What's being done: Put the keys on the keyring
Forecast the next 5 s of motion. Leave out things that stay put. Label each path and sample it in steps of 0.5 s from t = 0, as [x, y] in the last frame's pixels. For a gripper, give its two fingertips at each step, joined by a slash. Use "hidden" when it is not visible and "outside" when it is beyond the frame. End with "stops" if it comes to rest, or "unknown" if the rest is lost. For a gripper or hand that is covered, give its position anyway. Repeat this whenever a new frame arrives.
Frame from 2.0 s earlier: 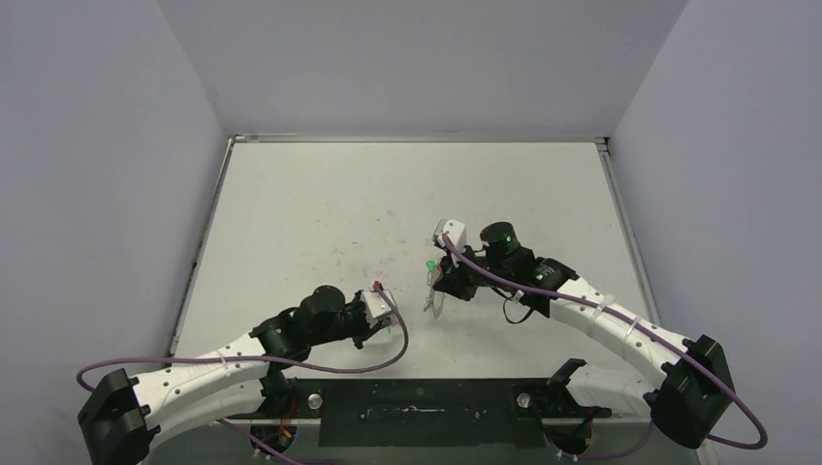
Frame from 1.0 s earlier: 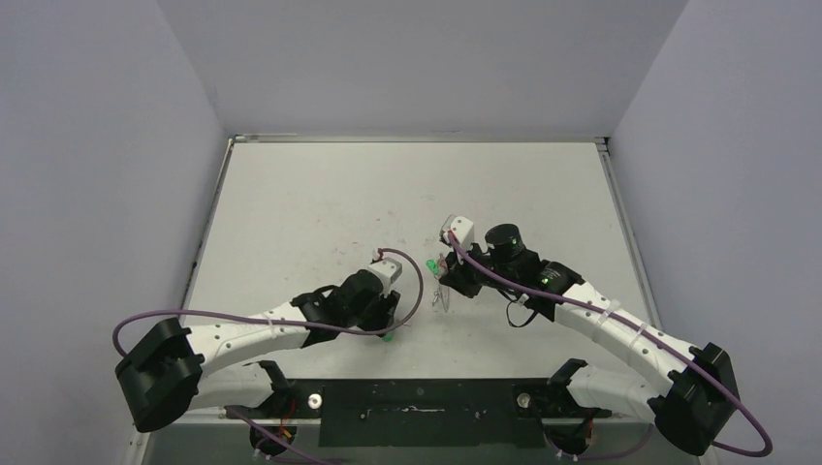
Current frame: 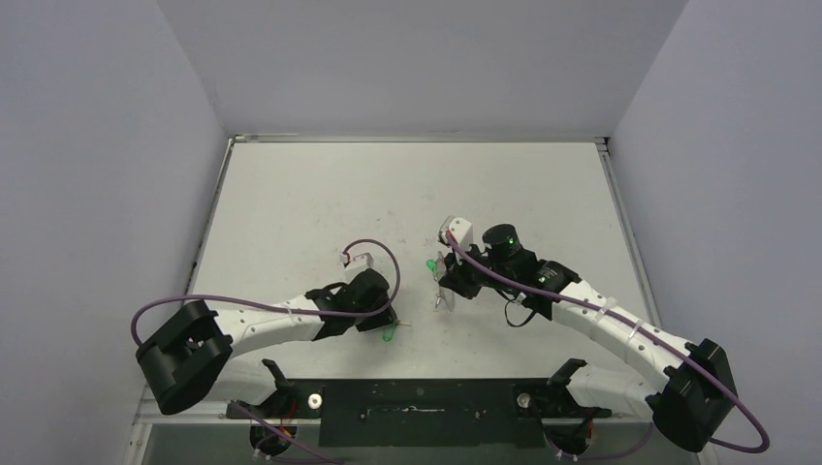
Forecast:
metal keyring with tagged keys: [442, 285] [442, 285] [443, 286] [442, 289] [440, 297] [437, 307] [434, 316] stops
key with green tag: [392, 331] [392, 330] [387, 329] [384, 312] [394, 314] [404, 317] [415, 321] stops
robot's left gripper: [380, 319]/[393, 316] [385, 318]/[388, 317] [379, 316]/[381, 316] [377, 298]/[380, 299] [395, 300]/[396, 301] [409, 308]/[411, 309] [415, 308]/[417, 310] [414, 306]/[416, 307] [415, 309]/[417, 311] [413, 308]/[414, 310] [408, 308]/[409, 309]
robot's right gripper: [440, 282]/[442, 279] [440, 282]/[442, 280] [440, 283]/[441, 281] [437, 286]/[439, 283] [431, 293]/[432, 291] [424, 306]/[425, 304] [420, 314]/[421, 311] stops

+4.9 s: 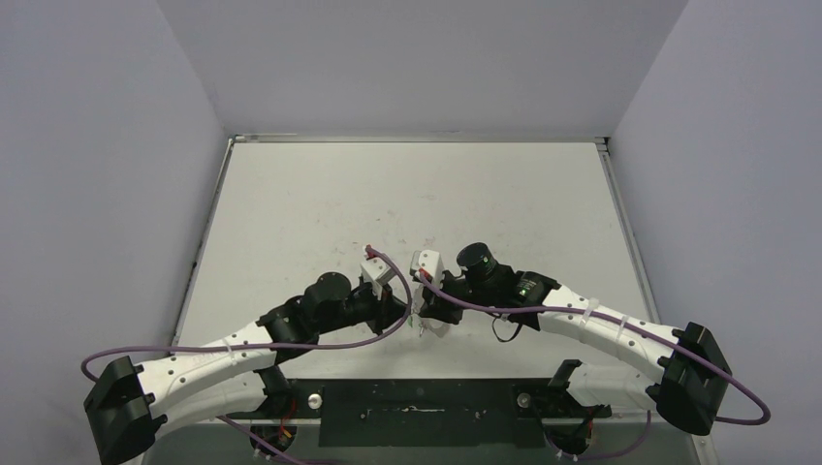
key with green tag: [412, 321] hidden hidden [379, 325] [379, 322] [379, 322] [380, 319] [383, 309] [386, 304] [393, 307] [408, 313]
robot's left gripper: [408, 307]/[410, 308] [403, 310]/[407, 315] [397, 303]/[401, 306] [367, 304]/[380, 310] [369, 312]/[380, 316] [377, 304]/[387, 309] [384, 306]/[388, 308] [385, 302]/[387, 303] [383, 290]/[385, 291] [394, 304]/[396, 305] [412, 315]/[414, 317]

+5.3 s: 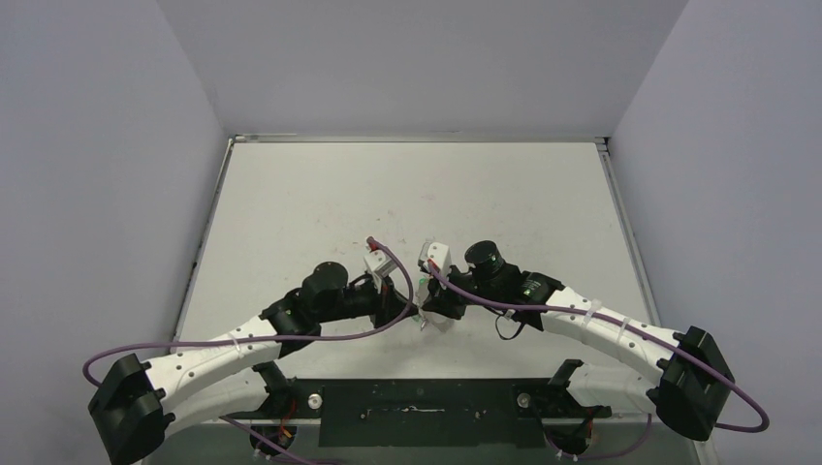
metal keyring with tagged keys: [434, 308] [434, 308] [434, 309] [432, 310] [428, 313] [423, 318] [418, 323] stops
robot's left gripper: [417, 307]/[418, 309] [419, 304]/[420, 306] [415, 300]/[416, 301] [409, 302]/[411, 304] [399, 299]/[407, 310] [399, 303]/[404, 319] [408, 307]/[411, 319] [413, 308]/[413, 311] stops

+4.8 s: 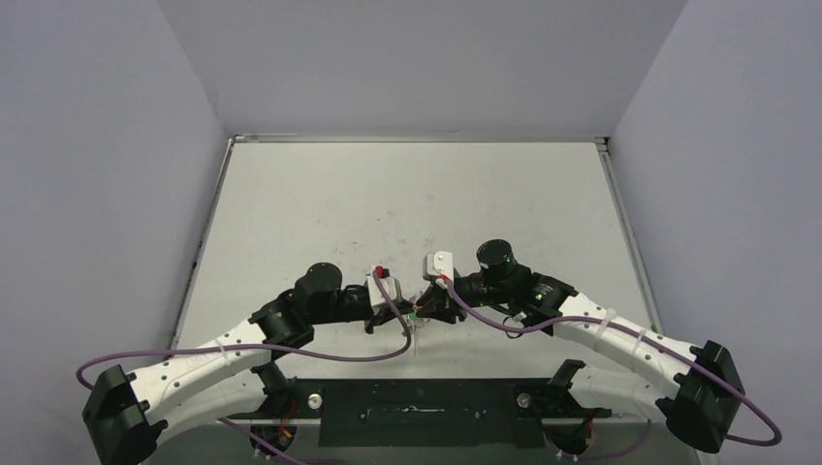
robot's left gripper: [412, 306]/[413, 308] [413, 306]/[413, 309] [413, 306]/[413, 309] [412, 306]/[413, 309] [396, 303]/[400, 317] [396, 298]/[400, 311] [400, 303]/[401, 306] [401, 306]/[402, 308] [392, 298]/[396, 309] [399, 298]/[403, 309] [404, 306]/[405, 309]
robot's right gripper: [416, 313]/[416, 303] [413, 311]/[413, 307] [413, 311]/[413, 304] [413, 309]/[413, 306] [413, 306]/[413, 302] [407, 299]/[408, 296] [406, 299]/[407, 295] [407, 300]/[407, 297] [405, 301]/[406, 297] [405, 307]/[405, 304] [405, 308]/[405, 305]

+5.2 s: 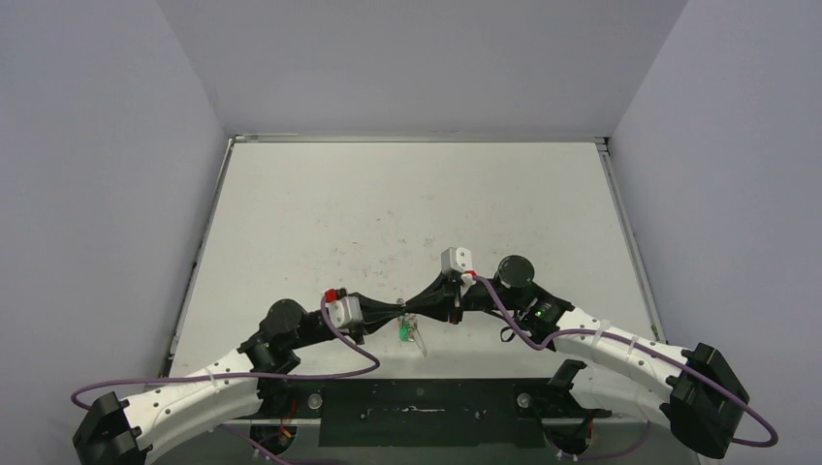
robot's left gripper: [404, 306]/[405, 309] [401, 304]/[401, 307] [398, 307]/[398, 310] [400, 312]/[401, 315] [401, 313]/[401, 316] [399, 308]/[400, 315] [384, 301]/[388, 315] [389, 295]/[397, 315] [396, 293]/[400, 302] [394, 300]/[396, 303] [395, 301]/[396, 304]

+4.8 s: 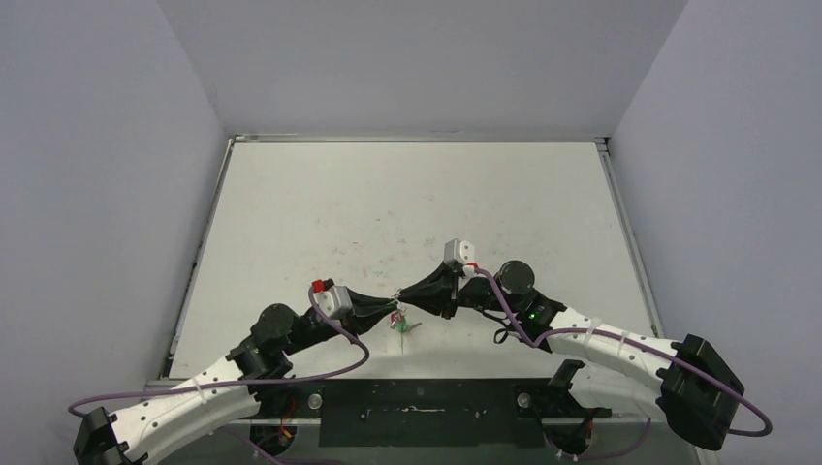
robot's left gripper: [395, 301]/[396, 304] [395, 303]/[396, 306] [389, 306]/[394, 316] [379, 293]/[388, 310] [384, 280]/[392, 291] [386, 287]/[387, 289] [388, 290]/[393, 296] [393, 294]/[394, 296] stops

